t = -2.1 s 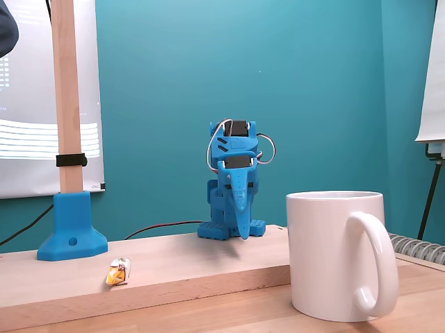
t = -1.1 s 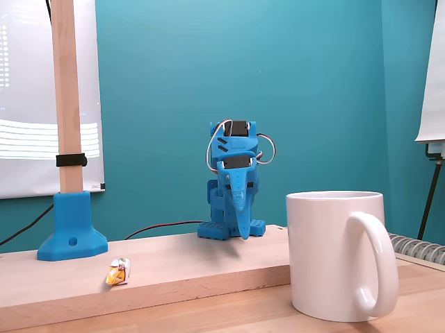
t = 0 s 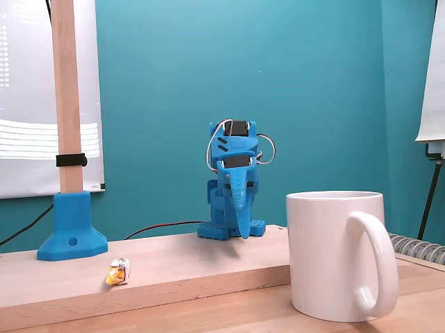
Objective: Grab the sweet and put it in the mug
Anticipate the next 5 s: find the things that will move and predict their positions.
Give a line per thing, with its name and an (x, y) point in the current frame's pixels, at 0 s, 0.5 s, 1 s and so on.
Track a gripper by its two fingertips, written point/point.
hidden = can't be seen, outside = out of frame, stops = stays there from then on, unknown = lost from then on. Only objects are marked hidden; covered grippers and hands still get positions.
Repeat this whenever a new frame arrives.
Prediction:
gripper: (245, 238)/(244, 221) (245, 206)/(244, 183) (245, 152)/(242, 122) (211, 112)/(205, 79) (182, 165)/(171, 137) (182, 172)/(171, 145) (175, 158)/(160, 133) (173, 196)/(154, 181) (126, 154)/(102, 131) (118, 176)/(92, 158) (143, 180)/(119, 162)

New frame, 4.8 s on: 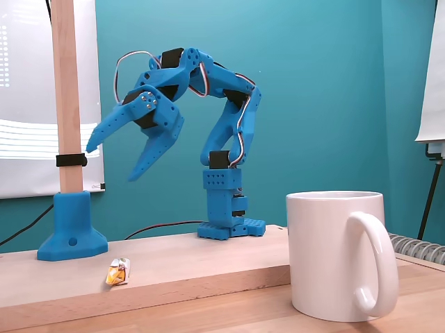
gripper: (130, 180)/(105, 162) (144, 181)/(120, 164) (125, 191)/(98, 175) (131, 211)/(103, 201) (133, 214)/(105, 205) (142, 225)/(115, 220) (140, 225)/(113, 220) (138, 239)/(110, 237) (109, 234)/(76, 230) (106, 234)/(74, 229) (108, 233)/(87, 230)

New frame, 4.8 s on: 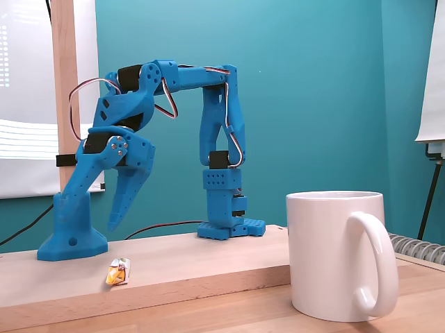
gripper: (109, 233)/(81, 229) (106, 233)/(94, 231) (110, 236)/(99, 236) (114, 237)/(81, 233) (116, 238)/(80, 234) (115, 249)/(77, 247) (132, 245)/(95, 242) (142, 255)/(106, 255) (124, 252)/(86, 250) (123, 252)/(85, 250) (132, 253)/(94, 251)

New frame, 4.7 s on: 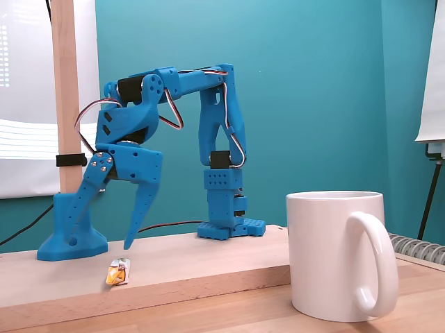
gripper: (125, 252)/(87, 250) (133, 253)/(95, 251) (133, 253)/(95, 251) (133, 253)/(95, 251) (146, 263)/(111, 265) (145, 263)/(110, 264) (146, 260)/(142, 261) (145, 262)/(108, 264) (147, 267)/(106, 270) (137, 269)/(94, 271) (137, 269)/(122, 269)

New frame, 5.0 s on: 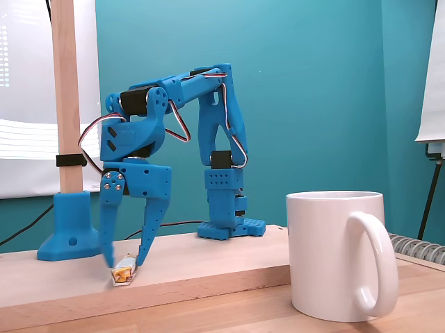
white and yellow wrapped sweet: (124, 271) (129, 272) (129, 271) (127, 271) (128, 271) (135, 271) (126, 265) (107, 203) (153, 144) (229, 127) (324, 126)
gripper: (137, 269)/(122, 269) (136, 267)/(132, 267) (136, 270)/(101, 272) (140, 278)/(100, 282) (140, 278)/(104, 282) (140, 277)/(134, 277) (132, 272)/(126, 272) (113, 214)/(106, 212) (155, 163)/(149, 160) (223, 149)/(219, 146) (316, 147)/(314, 144)

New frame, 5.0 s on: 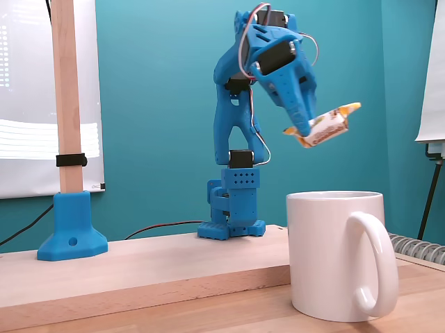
white and yellow wrapped sweet: (324, 126) (323, 169) (323, 186) hidden hidden hidden hidden hidden hidden hidden hidden
gripper: (316, 147)/(314, 144) (318, 194)/(317, 193) (314, 203)/(314, 201) (314, 207)/(309, 199) (314, 205)/(307, 194) (279, 187)/(260, 170) (213, 163)/(184, 139) (218, 196)/(194, 189) (218, 167)/(194, 147) (234, 129)/(221, 95) (234, 176)/(232, 147)

